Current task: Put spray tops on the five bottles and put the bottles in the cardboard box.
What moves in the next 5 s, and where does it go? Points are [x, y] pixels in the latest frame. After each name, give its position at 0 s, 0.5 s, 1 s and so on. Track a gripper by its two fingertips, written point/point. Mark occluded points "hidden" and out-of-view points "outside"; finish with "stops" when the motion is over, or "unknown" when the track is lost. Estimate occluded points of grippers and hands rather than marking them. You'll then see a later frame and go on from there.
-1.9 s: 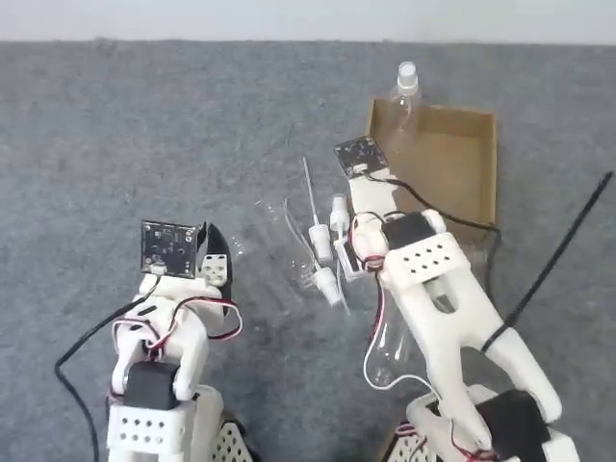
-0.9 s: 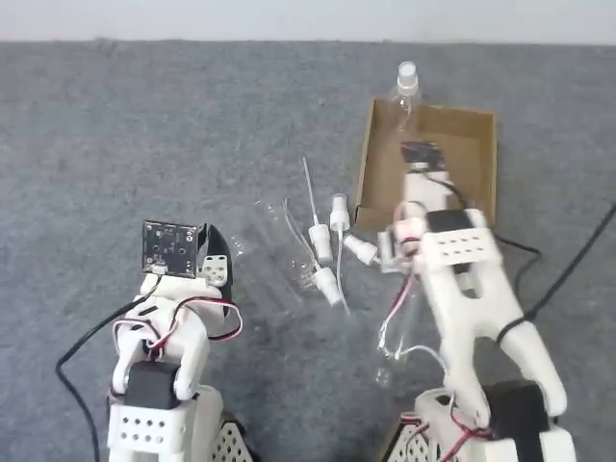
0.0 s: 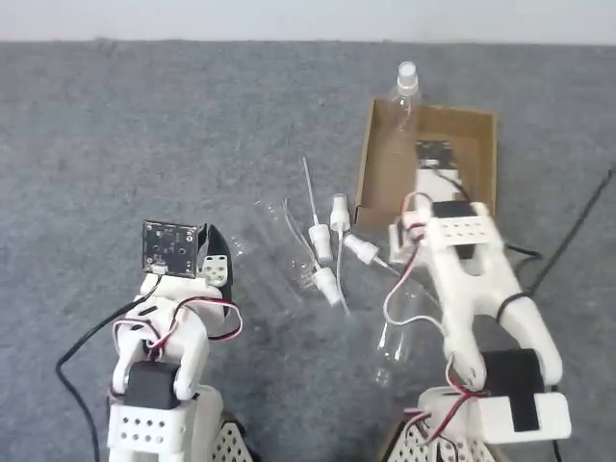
clear plastic bottle: [452, 267] hidden [545, 271] [549, 271] [553, 268] [556, 266] [553, 266] [551, 266] [545, 258] [543, 252] [548, 256]
left gripper: [205, 224]/[211, 224] [206, 225]/[212, 226] [206, 225]/[212, 226] [206, 225]/[212, 226] [206, 225]/[212, 226] [206, 225]/[212, 226] [206, 225]/[212, 226] [206, 225]/[212, 226] [206, 225]/[212, 226] [206, 225]/[212, 226] [238, 216]/[246, 217]
right gripper: [425, 258]/[450, 254] [493, 258]/[518, 262] [537, 262]/[560, 271] [566, 258]/[587, 269] [543, 265]/[581, 264] [522, 279]/[572, 255] [523, 292]/[566, 251] [527, 295]/[566, 252] [514, 268]/[551, 231] [507, 268]/[549, 233] [520, 275]/[556, 240]

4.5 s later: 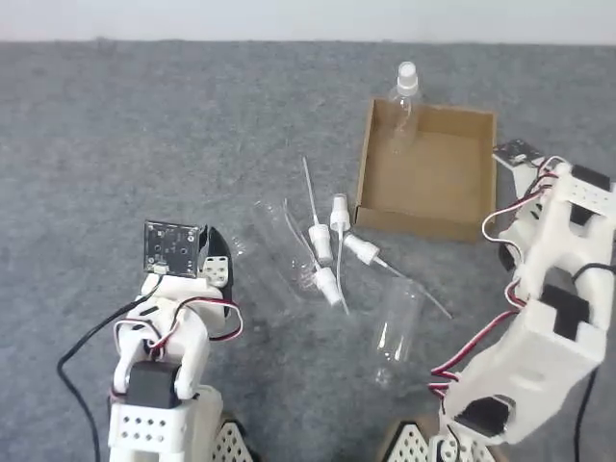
clear plastic bottle: [543, 252] [548, 256] [552, 260] [552, 262] [552, 262] [552, 262] [551, 259] [527, 244] [451, 231] [484, 242] [491, 244]
white spray top with tube: [340, 231] [340, 231] [340, 231] [340, 231] [337, 233] [331, 228] [311, 220] [234, 209] hidden [205, 243] [215, 247]
left gripper: [206, 225]/[212, 226] [238, 216]/[246, 217] [273, 207]/[283, 209] [317, 201]/[334, 205] [327, 207]/[347, 210] [328, 202]/[345, 205] [318, 187]/[333, 191] [247, 150]/[267, 153] [139, 146]/[165, 146] [192, 212]/[209, 214] [213, 218]/[230, 222]
right gripper: [507, 268]/[549, 233] [520, 275]/[556, 240] [529, 281]/[561, 247] [527, 285]/[556, 251] [526, 286]/[555, 252] [526, 286]/[555, 252] [526, 280]/[555, 248] [505, 249]/[534, 224] [422, 235]/[452, 208] [452, 253]/[482, 223] [458, 256]/[488, 225]

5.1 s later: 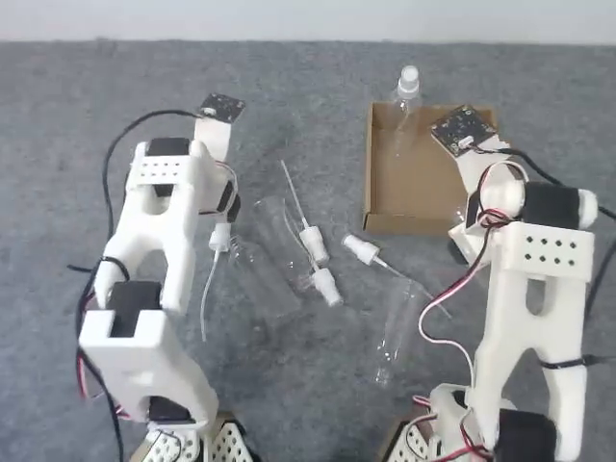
clear plastic bottle: [491, 244] [491, 244] [470, 243] [354, 241] [289, 276] [287, 281] [287, 283] [277, 258] [280, 256] stops
white spray top with tube: [218, 248] [212, 248] [183, 207] [146, 183] [119, 140] [149, 150] [186, 166] [208, 189] [236, 199] [245, 210] [249, 213]
left gripper: [216, 218]/[232, 221] [216, 228]/[233, 234] [184, 183]/[202, 188] [142, 137]/[167, 140] [91, 109]/[127, 94] [120, 114]/[153, 99] [161, 136]/[192, 123] [184, 163]/[215, 152] [214, 172]/[247, 168] [196, 150]/[229, 148] [229, 163]/[256, 165]
right gripper: [458, 256]/[488, 225] [458, 256]/[488, 225] [438, 256]/[468, 224] [325, 243]/[355, 216] [244, 272]/[281, 245] [241, 277]/[278, 250] [240, 279]/[277, 252] [239, 254]/[280, 228] [243, 252]/[279, 219] stops

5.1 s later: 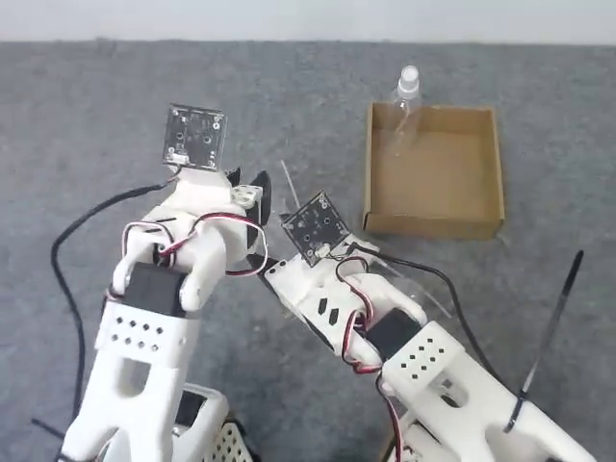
clear plastic bottle: [281, 254] [280, 254] [282, 242] [298, 185] [276, 193] [325, 176] [469, 137] [467, 133] [465, 130] [464, 127] hidden
white spray top with tube: [250, 214] [250, 213] [253, 199] [274, 128] [252, 139] [309, 127] [472, 81] [474, 83] [476, 85] [478, 87] hidden
left gripper: [239, 168]/[265, 170] [198, 167]/[215, 168] [175, 172]/[192, 174] [230, 199]/[273, 210] [244, 205]/[296, 219] [243, 204]/[297, 218] [244, 205]/[298, 219] [244, 207]/[298, 221] stops
right gripper: [244, 249]/[281, 216] [244, 247]/[282, 216] [248, 232]/[286, 204] [263, 167]/[308, 149] [238, 175]/[284, 156] [292, 162]/[337, 144] [447, 106]/[489, 104] [448, 103]/[489, 105] [449, 100]/[488, 105] [450, 98]/[488, 106] [440, 112]/[495, 115]

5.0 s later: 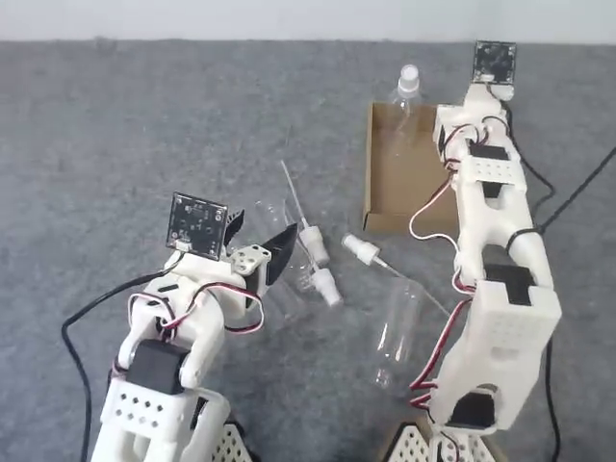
clear plastic bottle: [397, 329] [397, 329] [397, 329] [397, 329] [397, 329] [400, 328] [434, 316] [542, 284] hidden hidden hidden
right gripper: [440, 112]/[495, 115] [443, 104]/[499, 108] [457, 101]/[511, 103] [440, 151]/[491, 150] [379, 267]/[426, 256] [382, 307]/[423, 299] [418, 291]/[450, 290] [535, 262]/[566, 274] [566, 261]/[599, 277] [574, 271]/[603, 276] [580, 284]/[601, 270]

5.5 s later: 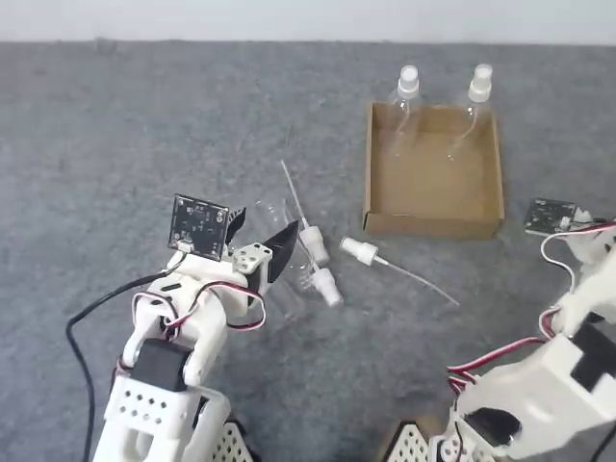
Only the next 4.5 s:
clear plastic bottle: hidden hidden [579, 296] [566, 290] [567, 289] [571, 290] [569, 295] [570, 296] [579, 293] hidden
right gripper: [587, 296]/[599, 264] [588, 307]/[596, 271] [594, 317]/[605, 281] [559, 312]/[580, 274] [549, 281]/[572, 244] [575, 295]/[584, 252] [583, 313]/[584, 270] [572, 312]/[580, 277] [564, 301]/[593, 279] [562, 289]/[599, 287]

